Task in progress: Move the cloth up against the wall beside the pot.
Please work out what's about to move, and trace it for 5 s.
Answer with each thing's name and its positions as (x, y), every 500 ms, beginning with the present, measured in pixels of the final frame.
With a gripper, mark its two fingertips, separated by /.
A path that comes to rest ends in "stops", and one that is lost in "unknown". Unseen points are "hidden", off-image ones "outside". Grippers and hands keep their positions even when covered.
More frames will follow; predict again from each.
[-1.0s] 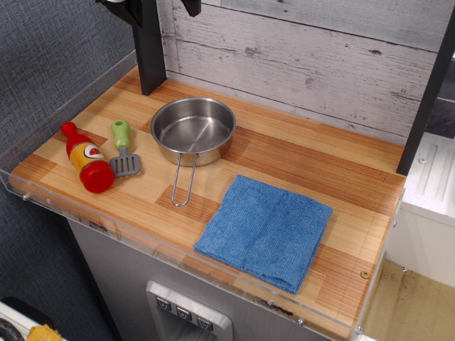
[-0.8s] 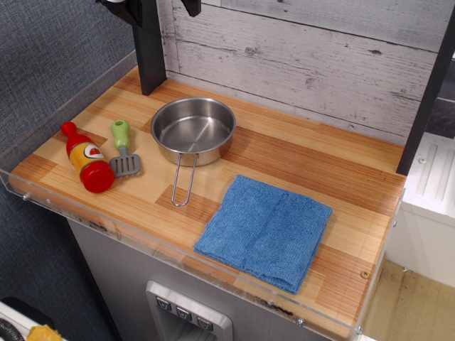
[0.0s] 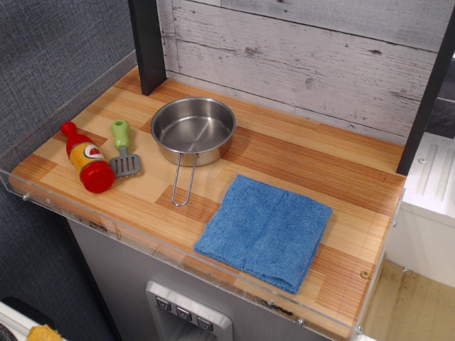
blue folded cloth: (265, 232) (265, 232) (265, 232) (265, 232) (265, 232) (268, 230) (279, 220) (296, 188) (313, 161) (319, 155) (319, 155)
black robot gripper: outside outside (183, 129)/(238, 126) (193, 177)/(251, 181) (198, 211)/(255, 222) (214, 233)/(268, 245) (227, 219)/(279, 233) (246, 191)/(297, 201) (266, 168)/(315, 174) (272, 161)/(321, 166) (272, 161)/(321, 166)

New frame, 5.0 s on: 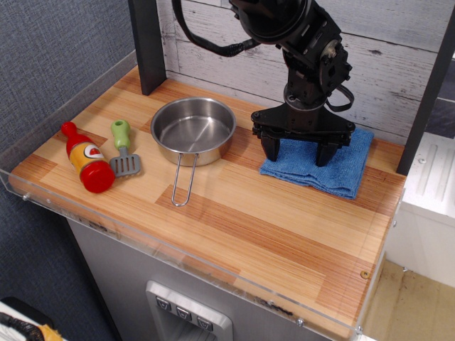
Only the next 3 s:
black robot gripper: (272, 161)/(321, 166) (265, 114)/(318, 114) (248, 37)/(304, 29) outside outside outside (223, 16)/(279, 8)

